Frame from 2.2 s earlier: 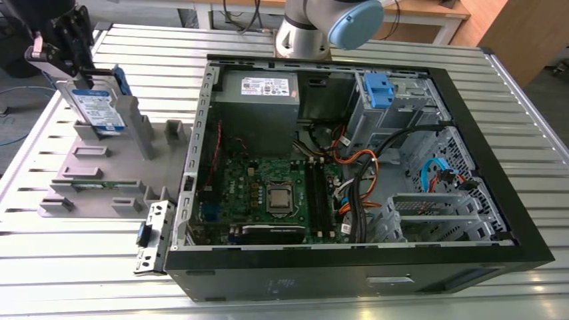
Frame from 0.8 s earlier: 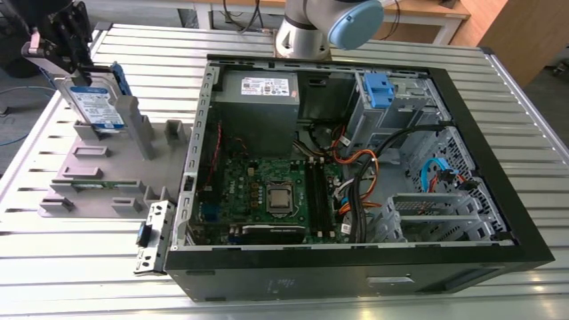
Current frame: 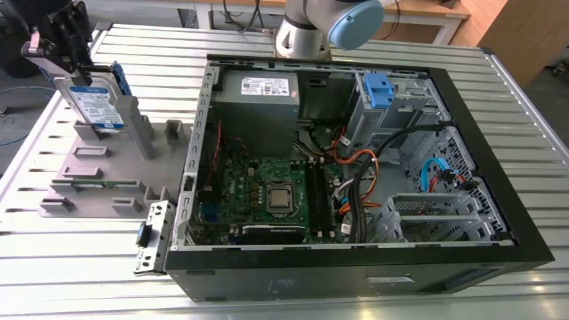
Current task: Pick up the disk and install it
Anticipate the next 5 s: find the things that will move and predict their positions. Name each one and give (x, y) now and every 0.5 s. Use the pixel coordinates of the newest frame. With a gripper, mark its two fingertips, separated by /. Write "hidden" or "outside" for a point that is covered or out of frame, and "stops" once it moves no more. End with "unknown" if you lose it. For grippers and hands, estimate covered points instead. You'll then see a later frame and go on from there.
hard disk in blue caddy: (99, 100) (98, 98) (97, 95) (94, 92) (92, 88) (89, 84) (88, 81) (87, 80) stops
gripper: (90, 74)/(84, 84) (88, 72)/(83, 82) (87, 69)/(81, 80) (85, 65)/(79, 75) (82, 60)/(75, 70) (79, 54)/(72, 64) (78, 53)/(72, 64) (78, 52)/(71, 62) stops

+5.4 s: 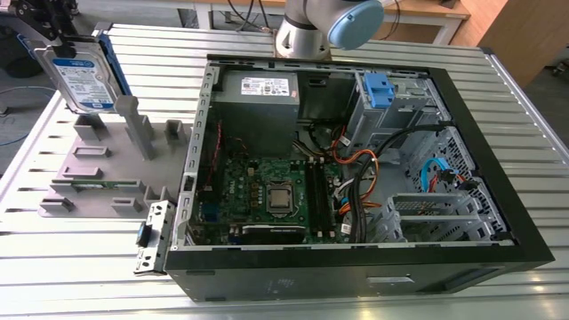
hard disk in blue caddy: (85, 76) (85, 75) (84, 74) (83, 73) (82, 71) (81, 68) (79, 65) (77, 63) stops
gripper: (75, 47)/(68, 57) (74, 45)/(67, 56) (74, 45)/(67, 55) (73, 44)/(67, 54) (72, 42)/(65, 52) (70, 37)/(63, 48) (67, 33)/(60, 43) (66, 31)/(59, 42) stops

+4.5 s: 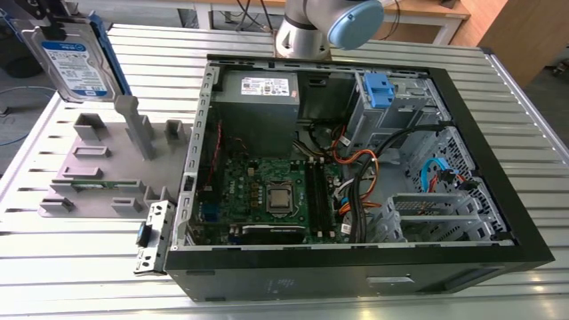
hard disk in blue caddy: (76, 60) (76, 60) (76, 60) (75, 58) (74, 55) (73, 54) (73, 53) (72, 52) (72, 51) (71, 51) (68, 46)
gripper: (65, 29)/(58, 40) (65, 29)/(58, 39) (64, 28)/(57, 38) (63, 25)/(55, 35) (61, 22)/(54, 32) (60, 20)/(53, 31) (60, 19)/(52, 30) (59, 19)/(52, 29) (58, 17)/(50, 27) stops

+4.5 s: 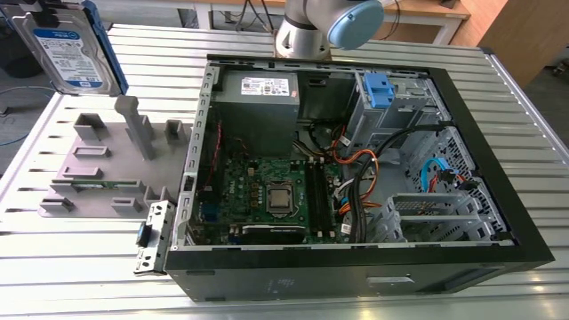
hard disk in blue caddy: (71, 51) (68, 46) (66, 41) (63, 36) (59, 28) (55, 19) (52, 11) (49, 4) (46, 1) (44, 0) (41, 0)
gripper: (58, 17)/(50, 27) (57, 15)/(49, 25) (53, 7)/(45, 17) outside/(39, 7) outside outside outside outside outside outside outside

